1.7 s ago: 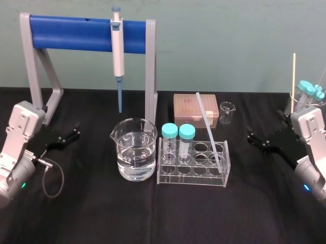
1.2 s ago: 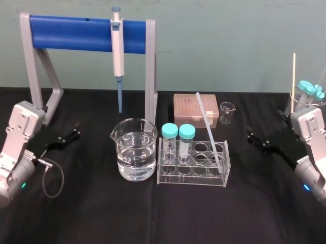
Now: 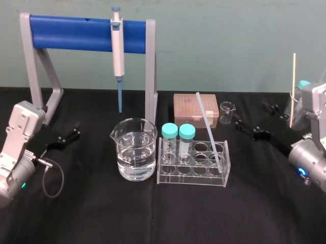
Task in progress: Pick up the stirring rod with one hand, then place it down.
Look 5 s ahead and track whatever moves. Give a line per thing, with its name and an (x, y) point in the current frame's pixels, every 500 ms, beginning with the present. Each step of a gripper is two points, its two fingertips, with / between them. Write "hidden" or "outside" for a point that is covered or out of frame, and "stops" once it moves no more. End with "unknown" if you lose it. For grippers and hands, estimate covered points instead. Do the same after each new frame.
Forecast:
translucent white stirring rod: (209, 133) (209, 133) (209, 133) (209, 133) (209, 133) (209, 133) (212, 132) (211, 126) (213, 111) (221, 92) (226, 89)
robot's right gripper: (233, 114)/(259, 104) (202, 108)/(226, 96) (187, 107)/(211, 96) (185, 109)/(209, 98) (186, 108)/(207, 99) (192, 105)/(202, 101) (197, 104)/(200, 103) (198, 100)/(201, 99) (200, 83)/(202, 82) (211, 59)/(214, 58) (217, 58)/(220, 57)

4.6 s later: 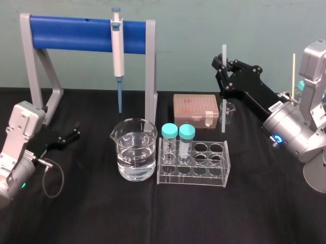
translucent white stirring rod: (224, 88) (227, 89) (227, 90) (226, 90) (225, 91) (224, 91) (224, 91) (222, 97) (219, 104) (217, 109) (215, 113)
robot's right gripper: (213, 58)/(216, 57) (217, 58)/(220, 57) (216, 60)/(219, 58) (215, 60)/(217, 59) (214, 61)/(217, 60) (213, 61)/(215, 59) (212, 61)/(215, 60) (212, 63)/(214, 61) (209, 75)/(211, 74) (208, 77)/(210, 76) (205, 84)/(207, 83)

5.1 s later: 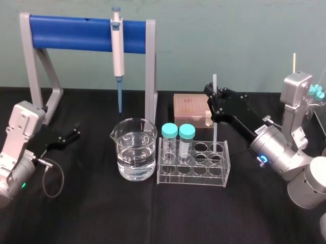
translucent white stirring rod: (215, 114) (214, 120) (215, 124) (215, 125) (215, 126) (212, 129) (209, 132) stops
robot's right gripper: (204, 87)/(207, 86) (204, 92)/(206, 91) (205, 96)/(208, 95) (206, 98)/(208, 97) (206, 98)/(208, 97) (198, 98)/(213, 93) (193, 101)/(218, 91) (202, 92)/(228, 84) (231, 102)/(258, 97) (232, 107)/(259, 102) (232, 106)/(259, 101)

